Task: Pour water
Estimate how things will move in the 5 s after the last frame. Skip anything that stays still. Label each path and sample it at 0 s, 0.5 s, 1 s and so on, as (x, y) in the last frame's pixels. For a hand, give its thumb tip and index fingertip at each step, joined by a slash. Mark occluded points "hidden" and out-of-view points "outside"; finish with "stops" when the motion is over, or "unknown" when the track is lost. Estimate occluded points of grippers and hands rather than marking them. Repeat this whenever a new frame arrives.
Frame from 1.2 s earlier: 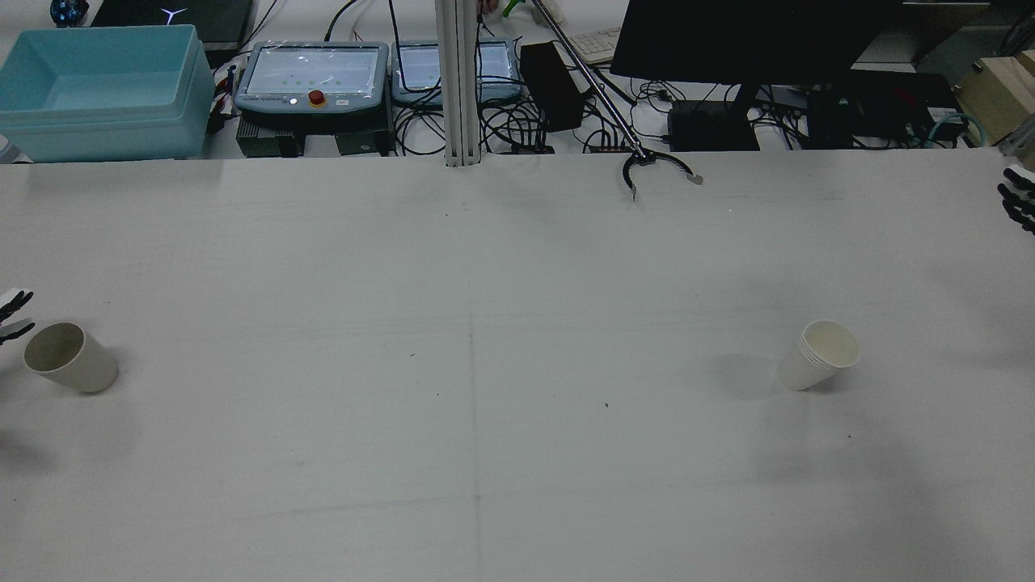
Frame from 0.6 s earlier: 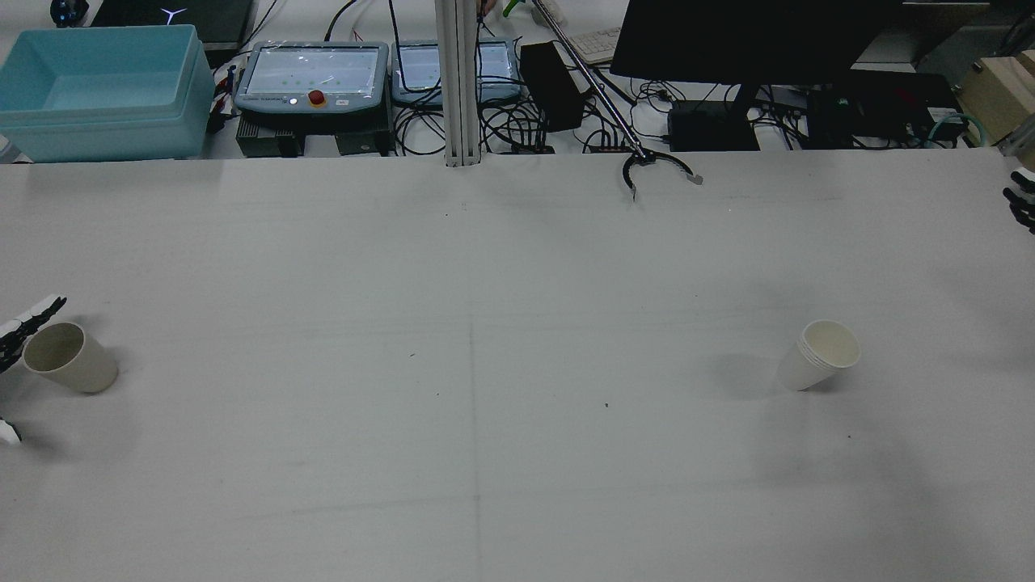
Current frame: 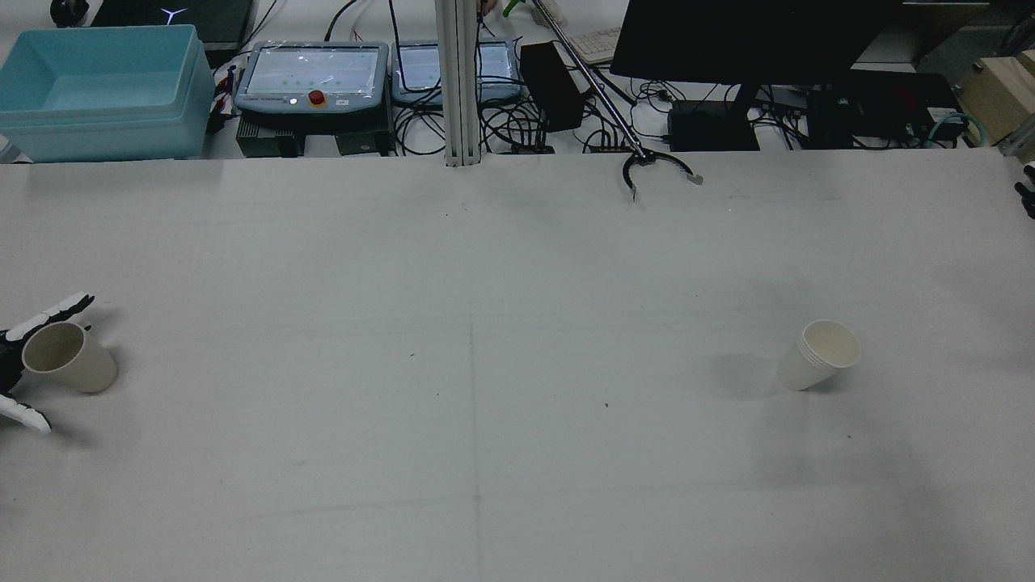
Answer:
beige paper cup: (71, 357) (76, 354) (81, 351) (78, 352) (82, 341) (82, 333) (75, 329) (65, 326) (56, 323) (52, 323) (90, 315)
white paper cup: (820, 354) (820, 354) (820, 354) (820, 354) (820, 354) (820, 354) (815, 354) (809, 354) (802, 354) (832, 329) (927, 218)
left robot hand: (49, 430)/(92, 296) (74, 418)/(114, 289) (94, 405)/(128, 307) (110, 382)/(113, 331) (112, 365)/(116, 316) (112, 355)/(114, 306) (106, 350)/(107, 302) (97, 346)/(99, 299) (88, 342)/(90, 297) (83, 343)/(87, 297) (122, 338)/(126, 291)
right robot hand: (1033, 243)/(1025, 167) outside outside outside (1020, 285)/(995, 204) (955, 331)/(929, 241) (895, 362)/(865, 279) (855, 373)/(820, 307) (816, 385)/(775, 334) (831, 367)/(795, 320) (915, 270)/(885, 210)

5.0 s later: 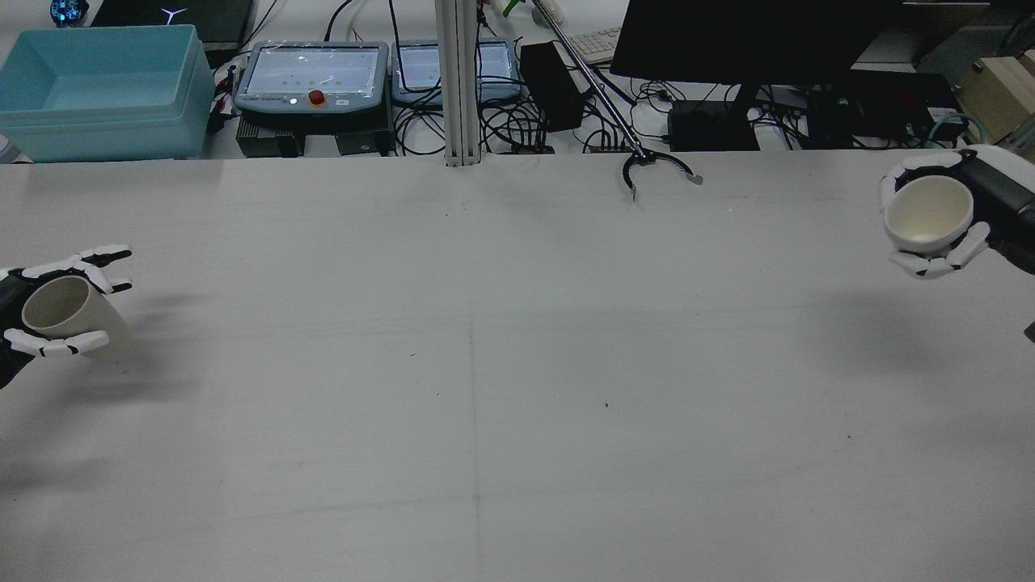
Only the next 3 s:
beige paper cup: (74, 317) (264, 300) (328, 294) (348, 289) (337, 290) (323, 292) (217, 313)
white paper cup: (927, 218) hidden hidden (568, 69) (581, 91) (599, 119) (788, 85)
left robot hand: (107, 338)/(110, 291) (294, 336)/(304, 286) (356, 332)/(368, 282) (376, 325)/(391, 274) (365, 325)/(379, 273) (351, 326)/(364, 276) (243, 345)/(257, 296)
right robot hand: (915, 270)/(885, 210) outside outside (561, 137)/(511, 48) (572, 153)/(529, 70) (586, 173)/(552, 98) (766, 133)/(749, 59)

